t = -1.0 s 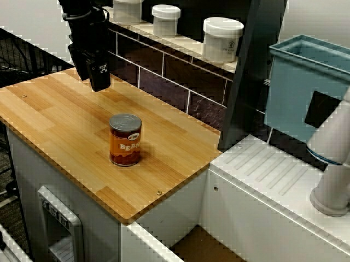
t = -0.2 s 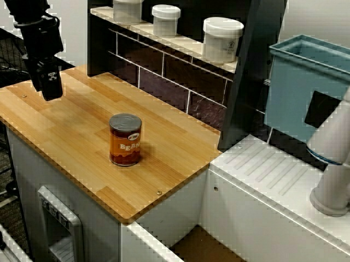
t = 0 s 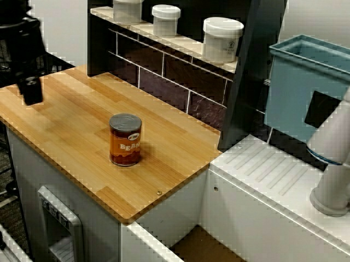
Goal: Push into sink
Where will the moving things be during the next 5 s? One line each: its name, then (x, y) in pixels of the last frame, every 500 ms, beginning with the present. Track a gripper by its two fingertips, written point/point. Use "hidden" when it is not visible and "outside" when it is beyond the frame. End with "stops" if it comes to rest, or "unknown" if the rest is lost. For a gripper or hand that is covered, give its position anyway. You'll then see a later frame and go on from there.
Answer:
orange can of beans: (125, 140) (125, 140) (125, 140) (131, 143) (141, 147) (144, 148) (150, 151) (155, 153) (162, 157) stops
black robot gripper: (34, 103)/(25, 92) (61, 125)/(49, 109) (101, 123)/(88, 108) (106, 129)/(95, 115) (115, 138)/(104, 123) (115, 147)/(114, 131) (119, 152)/(123, 137) (123, 157)/(131, 143) (123, 153)/(130, 140) (118, 135)/(114, 120) (139, 140)/(124, 122)

